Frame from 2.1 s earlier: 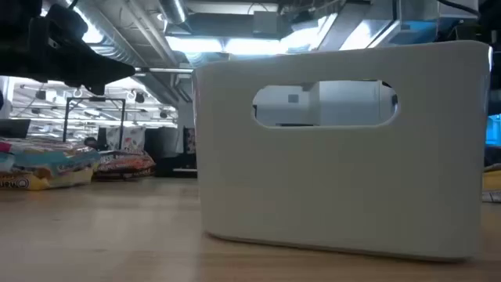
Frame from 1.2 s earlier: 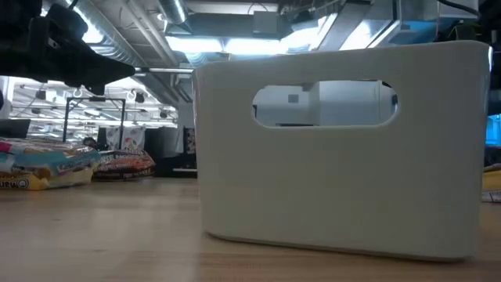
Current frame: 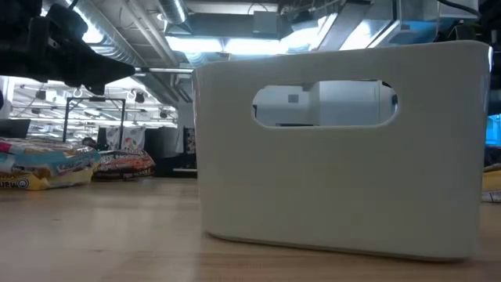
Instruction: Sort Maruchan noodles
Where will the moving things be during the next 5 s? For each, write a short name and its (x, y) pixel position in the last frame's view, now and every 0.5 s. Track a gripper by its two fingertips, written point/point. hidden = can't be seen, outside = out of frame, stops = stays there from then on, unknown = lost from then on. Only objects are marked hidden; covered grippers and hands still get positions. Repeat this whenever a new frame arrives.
robot's left gripper: (135, 70)/(134, 70) (135, 37)/(135, 36) (136, 32)/(136, 31) (150, 47)/(150, 47) (155, 61)/(155, 60) (155, 62)/(155, 61) (155, 61)/(155, 61) (155, 61)/(155, 61) (155, 61)/(155, 61) (157, 67)/(157, 66) (160, 74)/(160, 74)
robot's right gripper: (382, 77)/(381, 79) (384, 48)/(383, 50) (376, 65)/(377, 67) (356, 97)/(359, 98) (361, 131)/(377, 135) (363, 157)/(380, 161) (361, 155)/(369, 160) (362, 156)/(365, 158) (342, 140)/(349, 151) (351, 157)/(361, 158) (348, 160)/(354, 164)

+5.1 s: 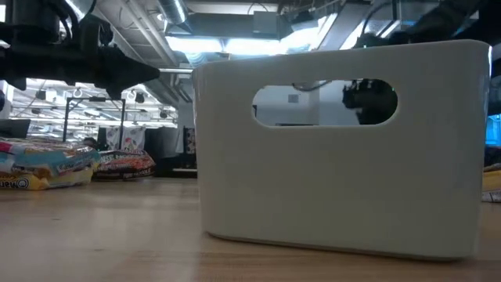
black and red Maruchan noodle packet: (479, 159) (479, 159) (479, 159) (479, 159) (476, 157) (473, 155) (457, 146) (387, 108) (321, 67) (282, 56) (276, 53)
robot's left gripper: (160, 73)/(160, 73) (159, 67)/(159, 67) (159, 67)/(159, 67) (159, 67)/(159, 67) (159, 68)/(159, 67) (159, 66)/(159, 66) (160, 65)/(160, 65) (163, 70)/(163, 57) (190, 68)/(194, 52) (235, 53)/(239, 32) (251, 56)/(255, 35)
robot's right gripper: (352, 150)/(357, 156) (393, 108)/(400, 121) (409, 135)/(412, 132) (436, 171)/(434, 158) (453, 175)/(451, 163) (444, 166)/(444, 166) (431, 144)/(431, 143) (384, 100)/(384, 100) (317, 55)/(317, 55) (282, 45)/(282, 44) (272, 40)/(272, 40)

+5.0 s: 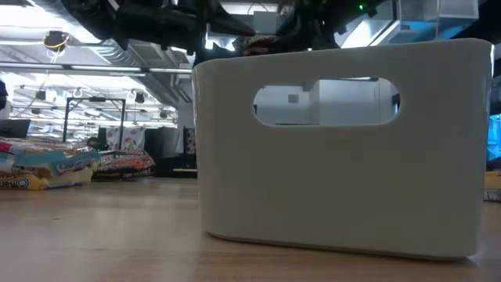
black and red Maruchan noodle packet: (276, 53) (270, 50) (260, 42) (258, 49) (257, 60) (256, 70) (256, 73) (258, 74) (265, 85) (267, 113) (268, 136)
robot's left gripper: (251, 56)/(255, 35) (260, 54)/(265, 34) (261, 43)/(264, 30) (255, 43)/(257, 35) (253, 46)/(252, 45) (247, 67)/(246, 66) (245, 70)/(245, 70) (202, 67)/(199, 65) (185, 83)/(182, 82) (184, 90)/(182, 88) (184, 90)/(182, 88)
robot's right gripper: (272, 40)/(272, 40) (266, 39)/(266, 38) (263, 42)/(264, 30) outside (268, 11)/(269, 29) (255, 56)/(257, 62) (252, 65)/(252, 67) (259, 63)/(259, 64) (262, 71)/(263, 72) (263, 95)/(265, 97) (259, 120)/(261, 120)

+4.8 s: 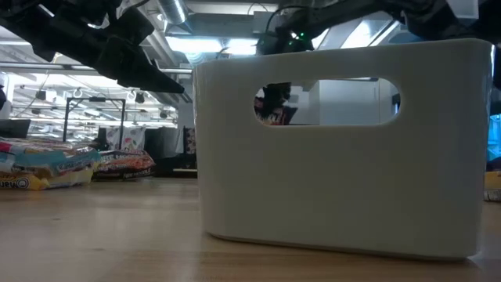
black and red Maruchan noodle packet: (268, 129) (268, 147) hidden hidden hidden hidden hidden hidden hidden hidden hidden
robot's left gripper: (184, 90)/(182, 88) (184, 90)/(182, 88) (184, 89)/(181, 86) (184, 89)/(181, 86) (184, 89)/(181, 86) (184, 89)/(181, 86) (186, 84)/(183, 81) (197, 94)/(194, 90) (204, 93)/(200, 88) (210, 69)/(206, 60) (224, 61)/(218, 48)
robot's right gripper: (260, 113)/(261, 114) (261, 130)/(262, 130) (263, 143)/(264, 143) (260, 145)/(264, 144) (262, 137)/(265, 136) (280, 96)/(282, 99) (333, 95)/(337, 99) (391, 90)/(391, 103) (416, 52)/(411, 76) outside outside

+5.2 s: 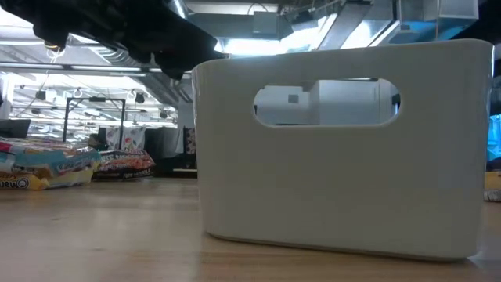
robot's left gripper: (226, 58)/(219, 44) (222, 57)/(214, 41) (231, 43)/(224, 26) (332, 10)/outside (452, 5)/outside outside outside (448, 74)/(467, 68) (453, 70)/(475, 62) (458, 66)/(482, 57) (382, 24)/(391, 11)

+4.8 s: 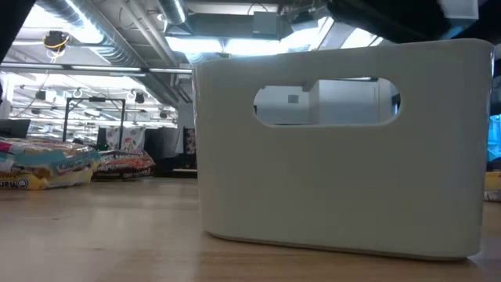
white plastic bin with handle slot: (343, 149) (343, 149) (343, 149) (343, 149) (343, 149) (343, 149) (328, 151) (312, 152) stops
robot's left gripper: (424, 42)/(439, 33) (331, 34)/(328, 22) (295, 36)/(287, 18) outside outside outside outside outside outside outside outside

